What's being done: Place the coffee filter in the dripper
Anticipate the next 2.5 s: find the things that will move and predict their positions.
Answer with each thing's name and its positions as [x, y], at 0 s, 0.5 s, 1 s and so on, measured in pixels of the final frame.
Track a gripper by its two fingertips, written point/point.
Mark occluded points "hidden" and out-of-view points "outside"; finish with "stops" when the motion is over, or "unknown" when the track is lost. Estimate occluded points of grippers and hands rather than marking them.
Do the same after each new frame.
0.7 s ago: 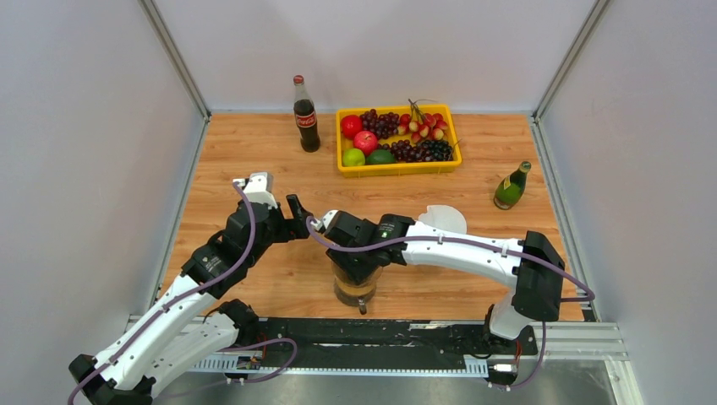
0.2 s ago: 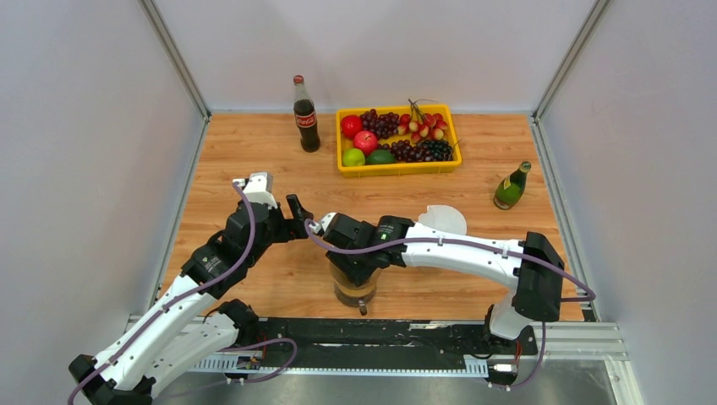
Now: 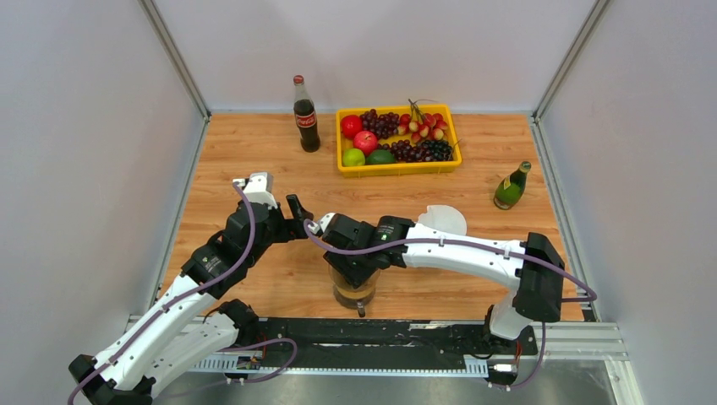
robot's right gripper: [349, 281]/[357, 271] [349, 279]/[354, 273] [346, 274]/[352, 267] [356, 225]/[383, 206] [472, 149]/[510, 157] [524, 183]/[553, 206]

